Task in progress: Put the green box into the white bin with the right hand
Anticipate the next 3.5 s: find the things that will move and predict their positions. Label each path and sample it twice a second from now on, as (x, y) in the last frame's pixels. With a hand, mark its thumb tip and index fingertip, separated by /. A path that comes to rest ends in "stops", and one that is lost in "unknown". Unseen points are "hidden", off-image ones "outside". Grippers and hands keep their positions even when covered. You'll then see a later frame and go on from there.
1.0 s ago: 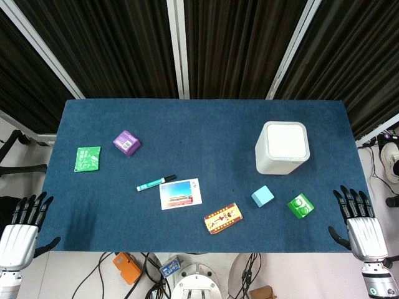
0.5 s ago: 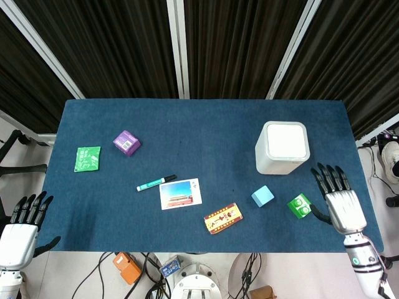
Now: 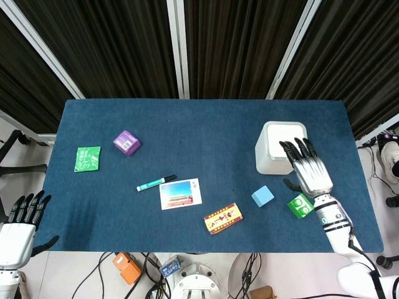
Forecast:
small green box: (300, 206) (300, 206) (300, 206) (300, 206) (301, 206) (301, 205) (301, 169) (289, 150)
white bin lid: (286, 141) (286, 142) (286, 138) (289, 121) stops
right robot hand: (284, 179)/(281, 142) (283, 183)/(278, 147) (287, 181)/(284, 144) (301, 202)/(297, 166) (299, 218)/(290, 187) (300, 215)/(295, 191) (295, 181)/(295, 157) (284, 162)/(284, 128)

